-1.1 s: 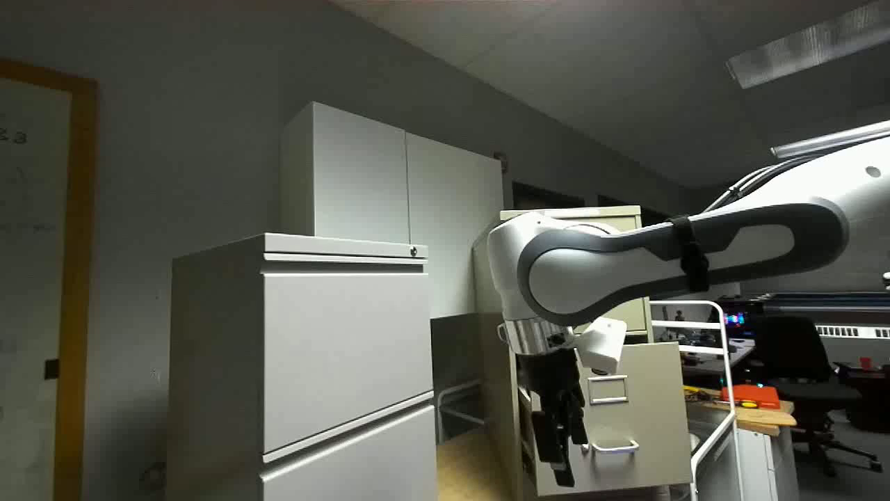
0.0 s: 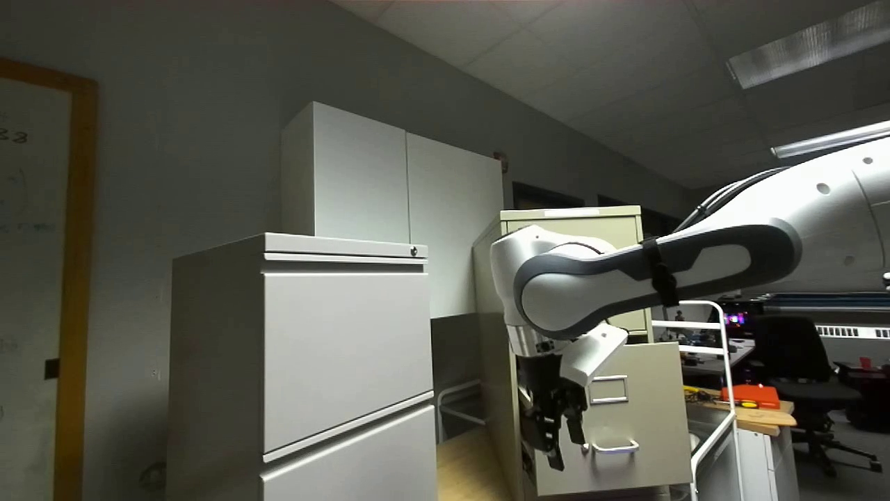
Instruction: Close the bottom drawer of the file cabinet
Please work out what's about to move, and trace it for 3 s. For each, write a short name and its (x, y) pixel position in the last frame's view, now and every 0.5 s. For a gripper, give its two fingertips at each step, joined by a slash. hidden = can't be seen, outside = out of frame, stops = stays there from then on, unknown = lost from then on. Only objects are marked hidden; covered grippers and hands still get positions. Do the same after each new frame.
beige file cabinet drawer with metal handle: (606, 417) (606, 417) (606, 417) (604, 415) (597, 409) (589, 401) (588, 401)
black robot gripper: (558, 468)/(578, 443) (555, 446)/(575, 423) (552, 425)/(572, 403) (549, 406)/(570, 387) (545, 392)/(572, 379) (531, 394)/(556, 376) (526, 396)/(545, 375)

